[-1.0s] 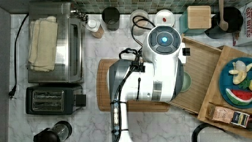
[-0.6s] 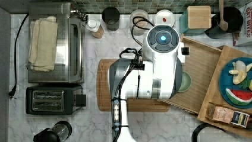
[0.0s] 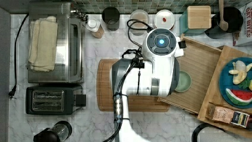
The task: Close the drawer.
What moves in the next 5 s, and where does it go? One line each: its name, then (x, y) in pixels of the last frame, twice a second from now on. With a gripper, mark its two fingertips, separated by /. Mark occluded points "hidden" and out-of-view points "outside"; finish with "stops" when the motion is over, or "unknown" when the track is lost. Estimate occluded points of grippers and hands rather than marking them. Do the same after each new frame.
wooden drawer with black handle: (191, 76) (191, 76) (191, 76) (191, 76) (191, 76) (191, 76) (192, 76) (193, 77) (200, 79) (214, 85) (232, 91)
small green bowl: (181, 81) (181, 81) (181, 81) (181, 81) (181, 81) (181, 81) (181, 81) (183, 82) (189, 85) (203, 90) hidden
gripper: (153, 60)/(150, 58) (151, 63)/(148, 62) (150, 55)/(147, 54) (153, 53)/(150, 51) (151, 53)/(149, 52) (152, 59)/(149, 58) (155, 63)/(152, 62) (159, 62)/(156, 61) (165, 64)/(162, 63) (179, 69)/(176, 69) (198, 76)/(194, 75)

